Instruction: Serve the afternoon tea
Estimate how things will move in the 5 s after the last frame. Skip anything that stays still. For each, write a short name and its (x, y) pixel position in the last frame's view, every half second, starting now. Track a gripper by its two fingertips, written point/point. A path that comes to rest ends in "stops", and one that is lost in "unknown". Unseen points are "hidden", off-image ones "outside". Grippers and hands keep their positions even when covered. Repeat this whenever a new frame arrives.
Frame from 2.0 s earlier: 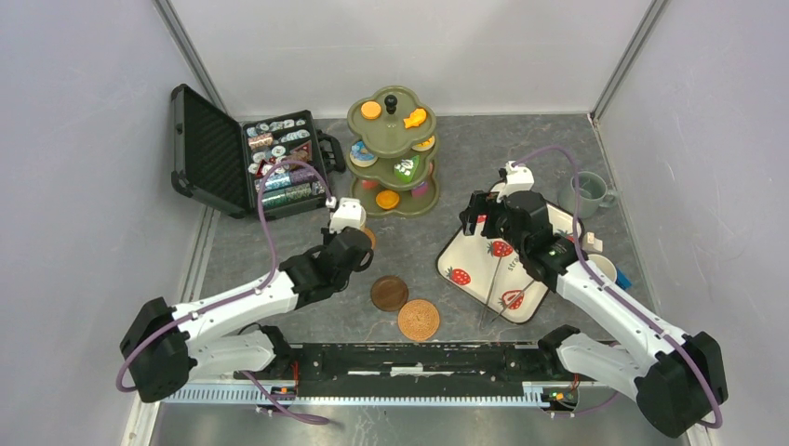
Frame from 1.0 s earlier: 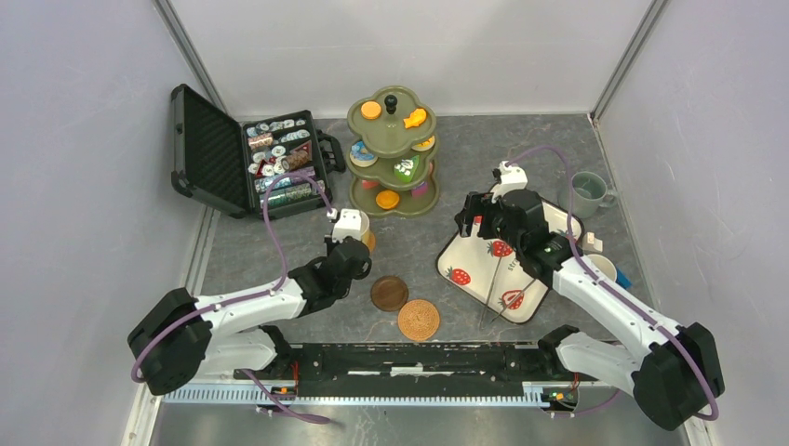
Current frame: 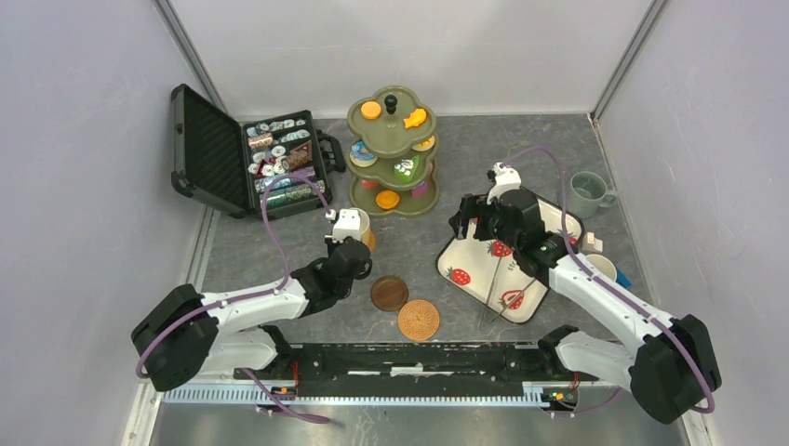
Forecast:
dark brown coaster: (390, 293) (390, 293) (390, 293) (390, 289) (391, 265) (391, 248) stops
robot's left gripper: (350, 245)/(355, 245) (341, 248)/(358, 247) (324, 232)/(357, 227) (275, 192)/(312, 183) (242, 191)/(286, 182) (241, 193)/(285, 185) stops
robot's right gripper: (452, 218)/(481, 214) (429, 243)/(452, 232) (392, 294)/(403, 283) (384, 283)/(391, 276) (387, 254)/(396, 248) (387, 237)/(397, 232) (386, 237)/(398, 231) (395, 237)/(413, 227) (422, 245)/(440, 240) (403, 242)/(415, 239) (398, 240)/(411, 237)

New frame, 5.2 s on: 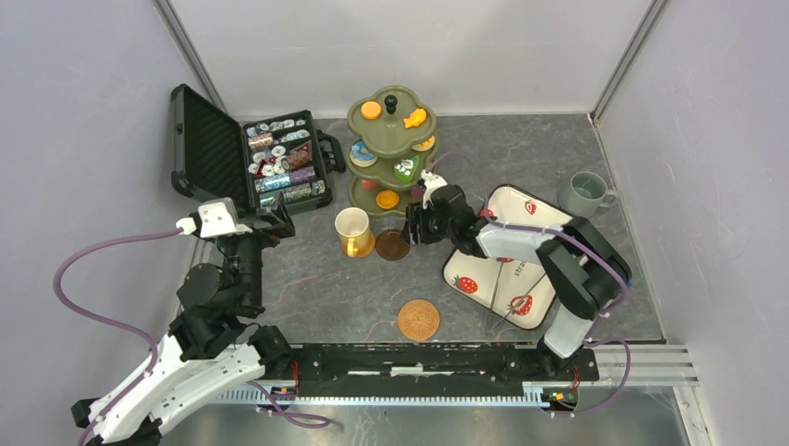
pink mug: hidden hidden (590, 276) (590, 276) (590, 276) (590, 277) (589, 280) (594, 279) (552, 265) (481, 244) (411, 223)
robot's left gripper: (238, 198)/(282, 190) (241, 199)/(285, 193) (250, 197)/(294, 193) (253, 196)/(297, 193) stops
robot's right gripper: (402, 232)/(419, 228) (484, 176)/(514, 173) (578, 172)/(607, 185) (592, 183)/(615, 199) (586, 186)/(610, 201) (583, 226)/(609, 240) (574, 256)/(592, 265) (586, 264)/(586, 264) (600, 221)/(600, 221) (469, 202)/(470, 202) (395, 210)/(396, 210)

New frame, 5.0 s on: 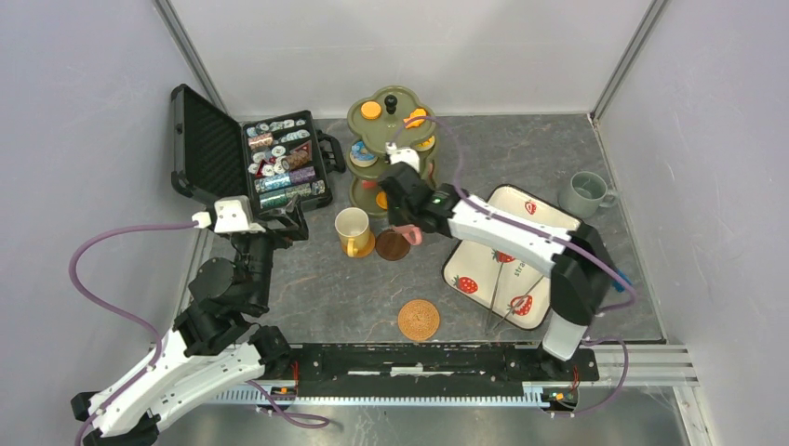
pink mug: (407, 222) (393, 232) (393, 237) (393, 238) (393, 238) (392, 238) (391, 238) (390, 236) stops
robot's right gripper: (394, 210)/(395, 210) (383, 218)/(384, 218) (379, 221)/(380, 221) (381, 222)/(381, 222) (381, 224)/(381, 224) (379, 224)/(380, 224) (374, 224)/(380, 224) (370, 221)/(388, 221) (380, 209)/(406, 197) (403, 218)/(422, 209) (405, 217)/(426, 209)

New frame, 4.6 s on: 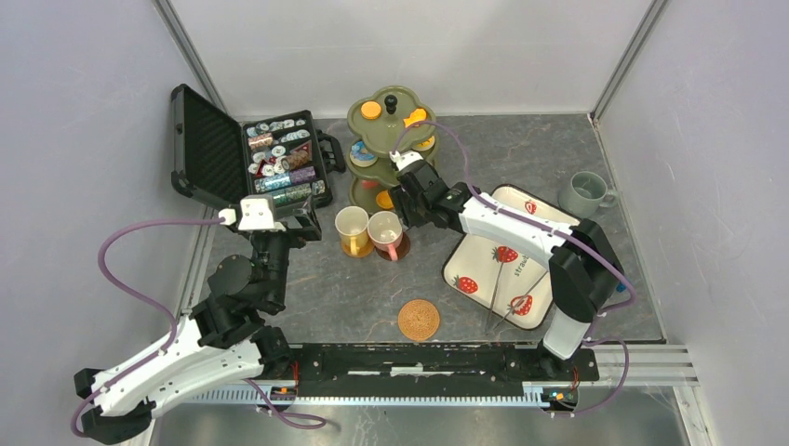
robot's right gripper: (403, 218)/(421, 209) (403, 217)/(424, 208) (395, 215)/(405, 211) (402, 214)/(402, 214) (411, 219)/(411, 219) (409, 223)/(409, 223) (412, 222)/(412, 222) (407, 225)/(407, 225) (398, 221)/(422, 219) (422, 283)/(435, 270) (422, 320)/(422, 320)

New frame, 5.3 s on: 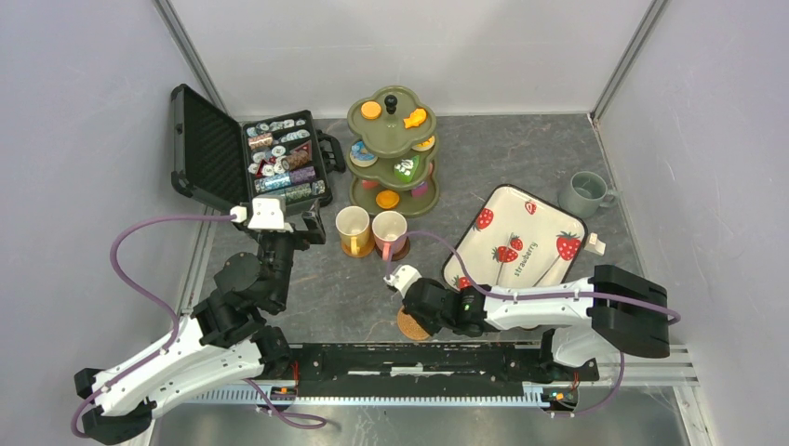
tan woven coaster: (417, 320) (421, 294) (424, 263) (428, 252) stops
robot's left gripper: (275, 197)/(319, 199) (276, 197)/(321, 199) (277, 197)/(322, 199) (278, 197)/(322, 199) (278, 197)/(323, 199) (276, 197)/(321, 199) (275, 198)/(319, 200) (286, 199)/(329, 204) stops
robot's right gripper: (419, 316)/(419, 316) (427, 287)/(427, 287) (428, 256)/(428, 256) (432, 245)/(432, 245) (429, 237)/(431, 236) (475, 177)/(501, 172) (554, 158)/(591, 158) (569, 164)/(600, 157) (567, 192)/(587, 189) (571, 194)/(573, 194) (582, 174)/(584, 175)

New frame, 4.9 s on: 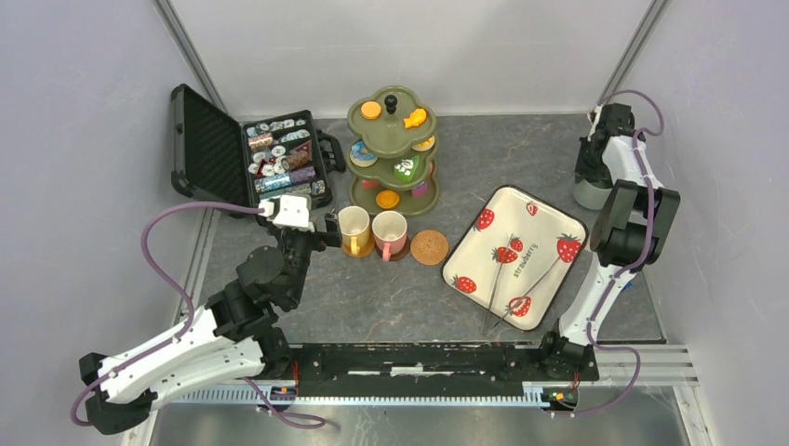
grey-green mug: (594, 190) (545, 191) (477, 225) (449, 237) (441, 239) (434, 240) stops
robot's left gripper: (294, 198)/(338, 203) (287, 198)/(331, 203) (285, 199)/(329, 204) (284, 199)/(328, 204) (279, 199)/(323, 203) (273, 200)/(317, 203) (273, 200)/(317, 203) (273, 200)/(317, 203) (275, 200)/(320, 203) (283, 199)/(327, 204) (276, 186)/(322, 188)
robot's right gripper: (580, 179)/(583, 179) (516, 176)/(518, 176) (458, 205)/(460, 206) (425, 220)/(426, 221) (424, 223)/(425, 224) (424, 220)/(426, 221) (424, 221)/(425, 222) (423, 224)/(424, 225) (418, 219)/(427, 229) (423, 190)/(446, 213) (482, 188)/(521, 197)

